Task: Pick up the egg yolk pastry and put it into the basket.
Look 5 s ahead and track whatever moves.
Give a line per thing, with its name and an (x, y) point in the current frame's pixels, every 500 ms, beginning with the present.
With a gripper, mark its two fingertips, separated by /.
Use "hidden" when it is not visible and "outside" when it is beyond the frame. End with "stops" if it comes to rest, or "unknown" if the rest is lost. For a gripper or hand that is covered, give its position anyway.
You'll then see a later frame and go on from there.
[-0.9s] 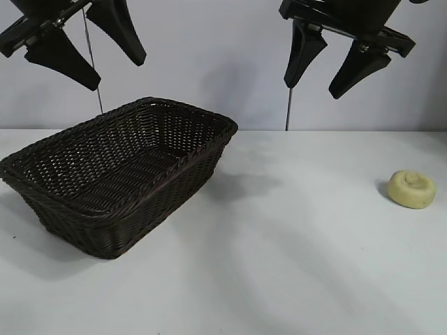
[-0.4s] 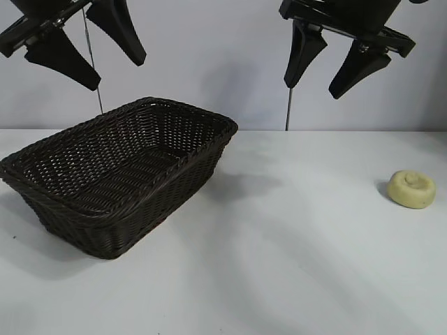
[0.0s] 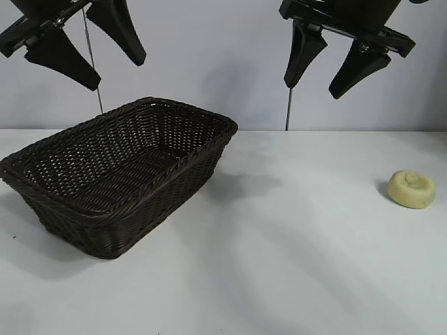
dark wicker basket: (120, 175) (120, 175) (120, 175) (120, 175) (128, 172) (144, 167) (161, 161) (180, 163) (204, 176) (209, 193) (209, 195)
left gripper: (94, 89)/(140, 65) (93, 90)/(140, 66) (46, 125)/(103, 100) (13, 170)/(74, 140) (13, 196)/(66, 166) (30, 188)/(69, 170) (46, 180)/(72, 174) (68, 174)/(85, 176) (96, 171)/(111, 175) (104, 185)/(119, 190) (81, 152)/(125, 141)
right gripper: (290, 87)/(335, 98) (290, 88)/(335, 98) (293, 89)/(338, 99) (294, 89)/(339, 99) (294, 90)/(340, 99) (295, 90)/(340, 100) stops

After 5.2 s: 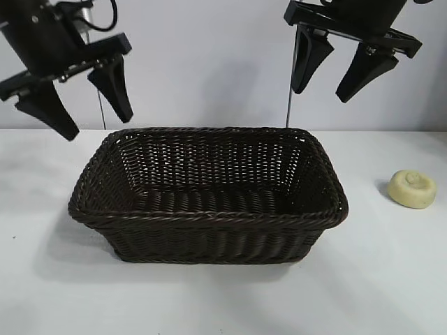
yellow egg yolk pastry: (411, 189) (411, 189) (411, 189) (411, 189) (410, 182) (409, 175) (395, 159) (338, 113) (252, 131) (249, 154) (245, 177)
left gripper: (72, 140)/(127, 122) (89, 117)/(142, 84) stops
right gripper: (297, 93)/(342, 102) (302, 96)/(349, 105) (355, 98)/(403, 107) (424, 134)/(446, 143) (418, 146)/(436, 150) (412, 157)/(426, 157) (394, 155)/(404, 150) (336, 110)/(348, 105) (250, 125)/(263, 119) (262, 107)/(284, 105) (275, 89)/(305, 92)

